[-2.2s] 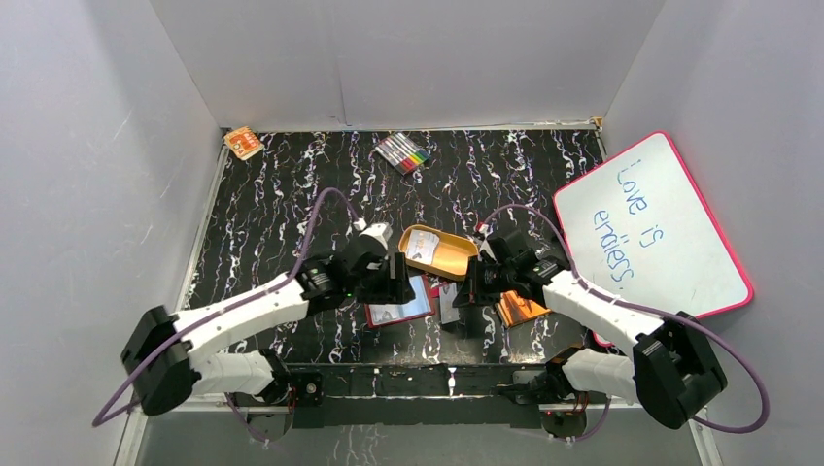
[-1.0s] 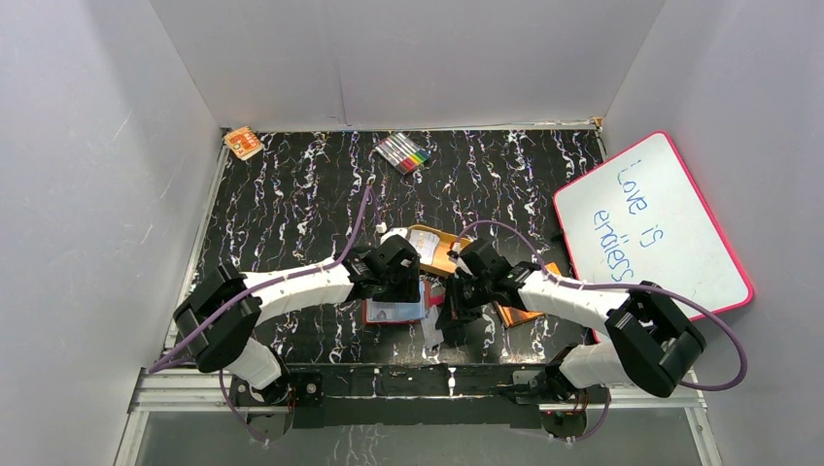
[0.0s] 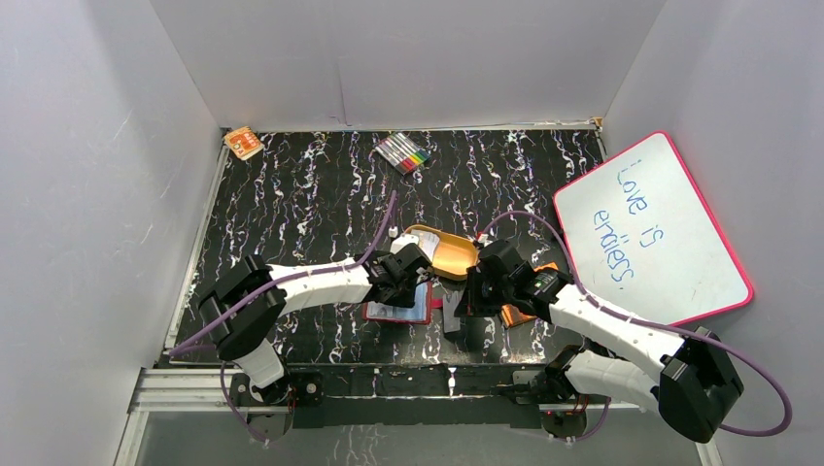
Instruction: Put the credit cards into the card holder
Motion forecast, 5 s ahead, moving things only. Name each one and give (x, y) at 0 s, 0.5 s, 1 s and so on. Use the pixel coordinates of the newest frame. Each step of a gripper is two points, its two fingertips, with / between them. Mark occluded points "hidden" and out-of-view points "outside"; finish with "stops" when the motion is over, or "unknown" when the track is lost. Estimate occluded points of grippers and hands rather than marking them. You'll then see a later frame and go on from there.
white credit card: (452, 312) (437, 313) (428, 311) (424, 311) (424, 313) (421, 314) (416, 312) (412, 310) stops
robot's left gripper: (402, 299)/(409, 300) (403, 299)/(404, 299) (403, 299)/(403, 299) (402, 299)/(403, 299) (402, 299)/(403, 299) (402, 299)/(403, 299) (391, 300)/(402, 302) (384, 292)/(405, 295) (379, 282)/(403, 284) (377, 284)/(387, 283) (396, 283)/(397, 282)
robot's right gripper: (456, 313)/(456, 313) (441, 314)/(441, 314) (429, 315)/(429, 315) (430, 315)/(430, 315) (429, 318)/(429, 318) (426, 321)/(426, 321) (421, 318)/(421, 318) (418, 314)/(418, 314) (411, 309)/(411, 309) stops

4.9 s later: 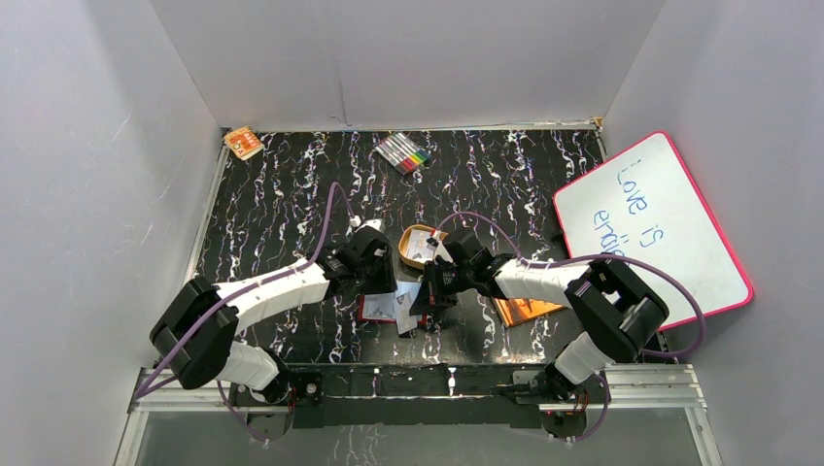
white credit card: (407, 308) (408, 308) (407, 306) (405, 303) (395, 297) (390, 294) (395, 297) (400, 299) (399, 300) (393, 299) (388, 299)
robot's left gripper: (388, 286)/(395, 286) (397, 281)/(397, 281) (378, 287)/(378, 287) (360, 290)/(366, 289) (348, 284)/(364, 283) (347, 297)/(359, 293) (342, 303)/(352, 300) stops
robot's right gripper: (411, 311)/(411, 311) (412, 311)/(412, 311) (413, 312)/(413, 312) (414, 312)/(414, 312) (411, 303)/(411, 303) (393, 291)/(393, 291) (395, 294)/(395, 294) (400, 299)/(400, 299) (401, 305)/(401, 305) (396, 303)/(396, 303) (393, 299)/(393, 299)

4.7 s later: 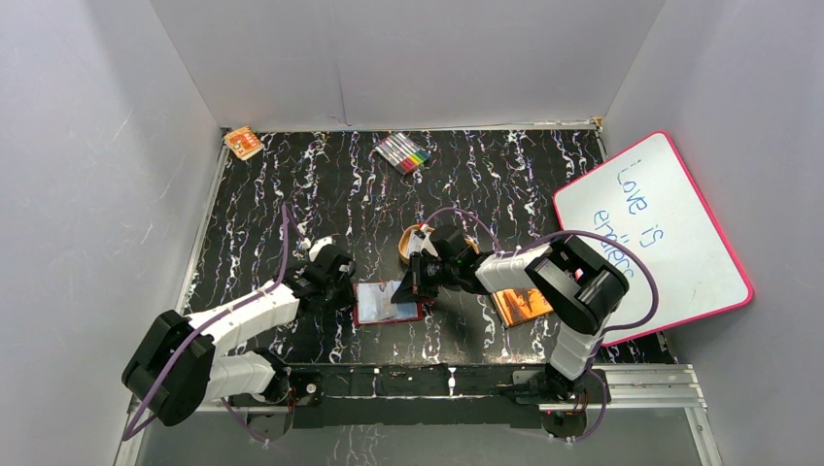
robot's right gripper: (393, 299)/(393, 299) (392, 298)/(392, 298) (390, 300)/(390, 300) (386, 300)/(386, 300) (383, 302)/(384, 302) (380, 302)/(388, 305) (379, 302)/(388, 305) (376, 302)/(385, 305) (374, 302)/(387, 304) (378, 293)/(392, 293) (388, 297)/(389, 297)

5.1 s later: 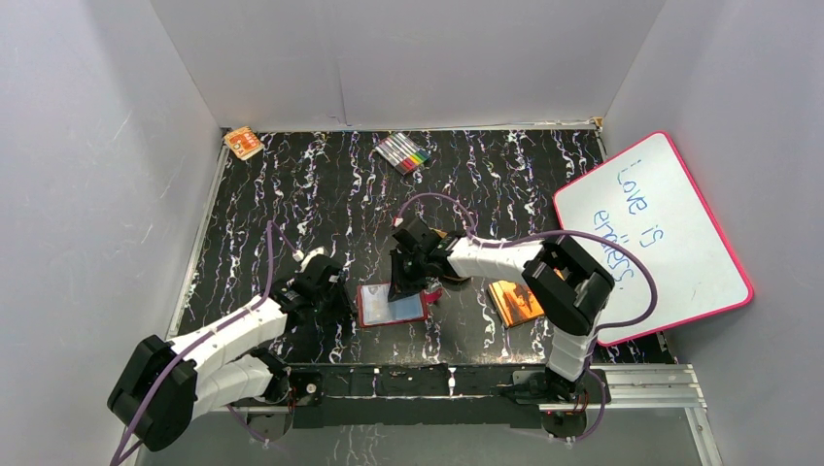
robot's left gripper: (348, 312)/(355, 309) (353, 309)/(360, 307) (353, 309)/(361, 306) (333, 291)/(357, 281) (319, 284)/(347, 276) stops
robot's right gripper: (390, 299)/(390, 299) (391, 304)/(391, 304) (389, 306)/(389, 306) (411, 248)/(430, 249) (419, 245)/(445, 253) (419, 246)/(438, 253) (422, 249)/(436, 255) (428, 252)/(438, 256) (433, 253)/(436, 255) (435, 247)/(435, 247) (441, 239)/(441, 239)

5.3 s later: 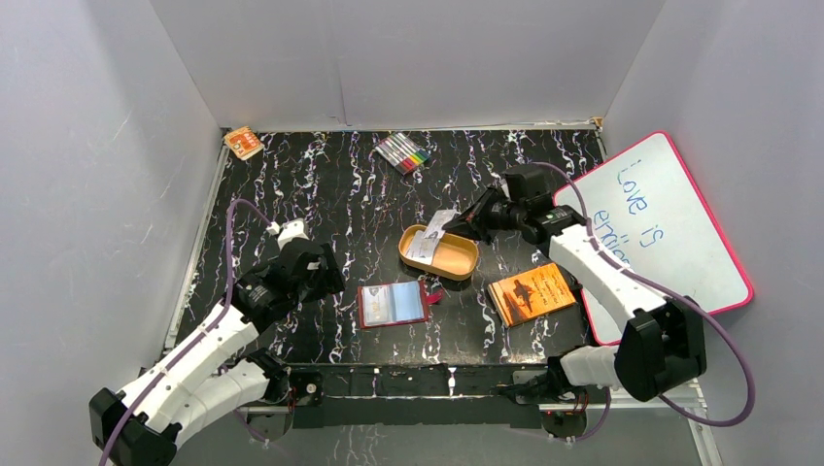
white credit card: (438, 228) (424, 240) (414, 258) (445, 306) (440, 301) (439, 301) (442, 302) (438, 307) (431, 310) (426, 307) (421, 303)
robot's left gripper: (315, 285)/(343, 277) (314, 283)/(342, 275) (327, 283)/(350, 278) (351, 310)/(379, 307) (373, 301)/(403, 299) (391, 296)/(416, 297) (392, 299)/(407, 300) (394, 300)/(396, 300) stops
robot's right gripper: (444, 228)/(444, 228) (434, 244)/(434, 244) (423, 263)/(423, 263) (453, 308)/(453, 308) (447, 304)/(447, 304) (447, 304)/(447, 304) (451, 305)/(451, 305) (446, 310)/(446, 310) (435, 314)/(435, 314) (431, 311)/(431, 311) (427, 303)/(427, 303)

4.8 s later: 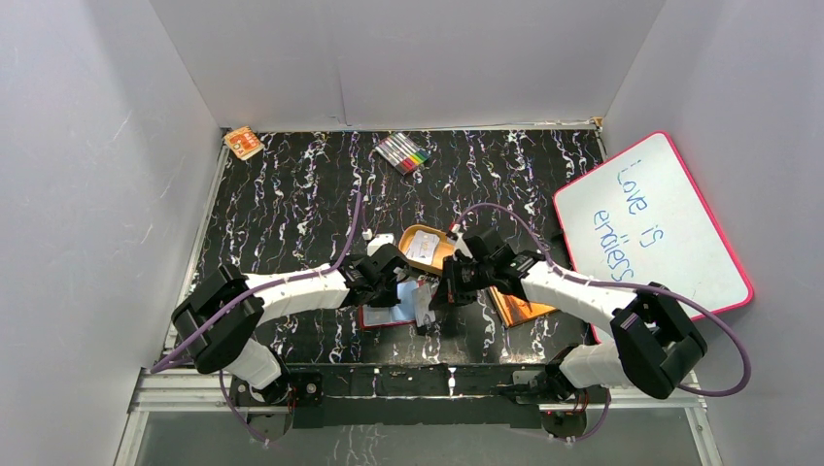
white credit card: (377, 305) (377, 305) (377, 305) (376, 305) (371, 306) (366, 306) (360, 306) stops
white credit card: (425, 304) (420, 300) (420, 301) (420, 303) (418, 304) (416, 305) (413, 306) (410, 307) (409, 309) (404, 307) (402, 306)
red card holder: (393, 304) (393, 304) (393, 304) (391, 304) (386, 305) (382, 306) (376, 306) stops
robot's left gripper: (394, 300)/(394, 300) (393, 300)/(393, 300) (393, 300)/(393, 300) (393, 300)/(393, 300) (393, 300)/(393, 300) (391, 300)/(392, 300) (372, 301)/(388, 302) (370, 302)/(388, 303) (378, 300)/(379, 300) stops
robot's right gripper: (431, 306)/(431, 306) (426, 301)/(426, 301) (428, 303)/(428, 303) (428, 304)/(428, 304) (426, 307)/(426, 307) (424, 309)/(424, 309) (420, 307)/(420, 307) (414, 309)/(414, 309) (418, 308)/(418, 308) (415, 303)/(415, 303) (410, 310)/(410, 310)

